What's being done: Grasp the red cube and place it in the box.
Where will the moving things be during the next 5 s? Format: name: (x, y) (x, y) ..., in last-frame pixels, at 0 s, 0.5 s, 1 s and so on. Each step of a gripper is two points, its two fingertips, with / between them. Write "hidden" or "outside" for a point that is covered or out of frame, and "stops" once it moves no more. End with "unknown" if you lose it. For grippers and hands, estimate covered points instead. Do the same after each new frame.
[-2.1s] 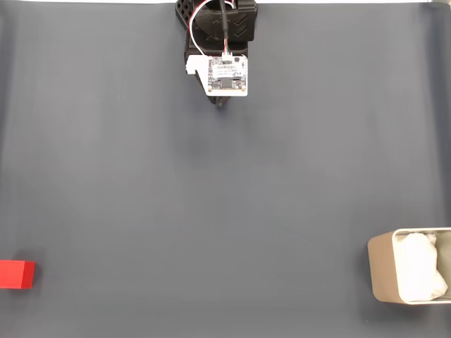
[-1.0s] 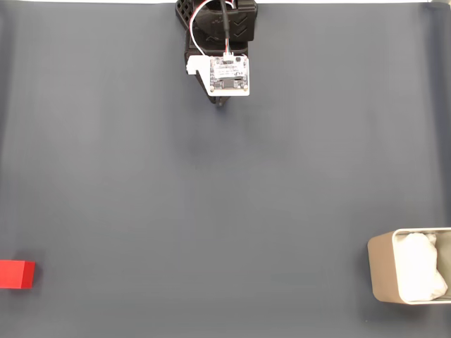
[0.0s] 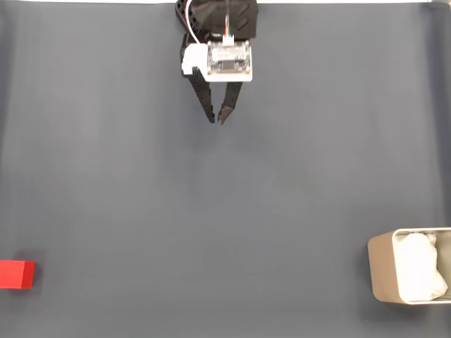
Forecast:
gripper: (225, 115)/(225, 115) (230, 127)/(230, 127) (215, 134)/(215, 134) (160, 152)/(160, 152) (101, 180)/(101, 180) (52, 214)/(52, 214) (14, 237)/(5, 242) (10, 250)/outside (6, 260)/outside (11, 262)/outside (11, 265)/outside

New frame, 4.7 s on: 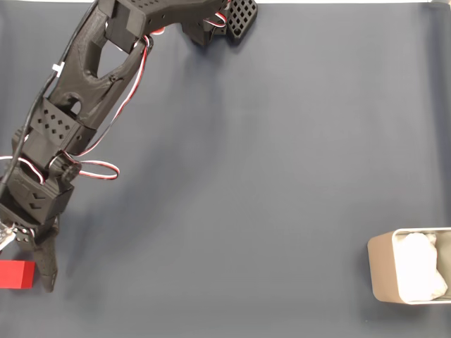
red cube: (16, 275) (16, 275) (16, 275) (17, 277) (21, 280) (25, 281) (26, 282) (27, 282) (75, 285) (207, 273) (335, 237)
gripper: (11, 263)/outside (9, 269)/outside (5, 274)/outside (23, 270)/outside (24, 276)/outside (28, 281)/outside (30, 283)/(5, 301) (28, 282)/(14, 293) (58, 289)/(45, 301) (207, 282)/(207, 295) (332, 238)/(342, 249)

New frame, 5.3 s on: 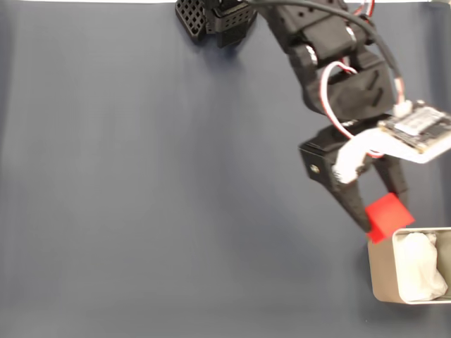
red cube: (388, 218) (429, 236) (440, 250) (443, 250) (440, 251) (438, 254) (432, 259) (425, 260) (418, 261) stops
gripper: (377, 224)/(391, 233) (422, 240)/(438, 250) (435, 260)/outside (435, 255)/outside (433, 255)/(449, 266) (432, 256)/(448, 267) (424, 262)/(438, 274) (425, 264)/outside (425, 264)/outside (426, 267)/outside (336, 288)/(336, 288)

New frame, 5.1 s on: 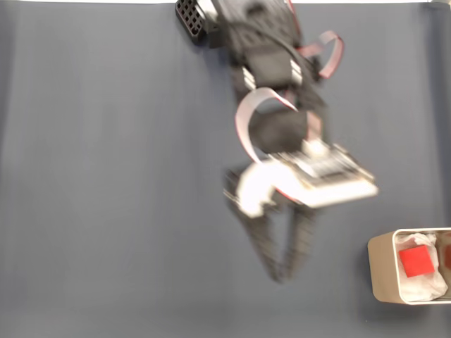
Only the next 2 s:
gripper: (301, 277)/(301, 277) (234, 167)/(234, 167) (226, 130)/(226, 130) (221, 86)/(221, 86) (221, 84)/(221, 86)

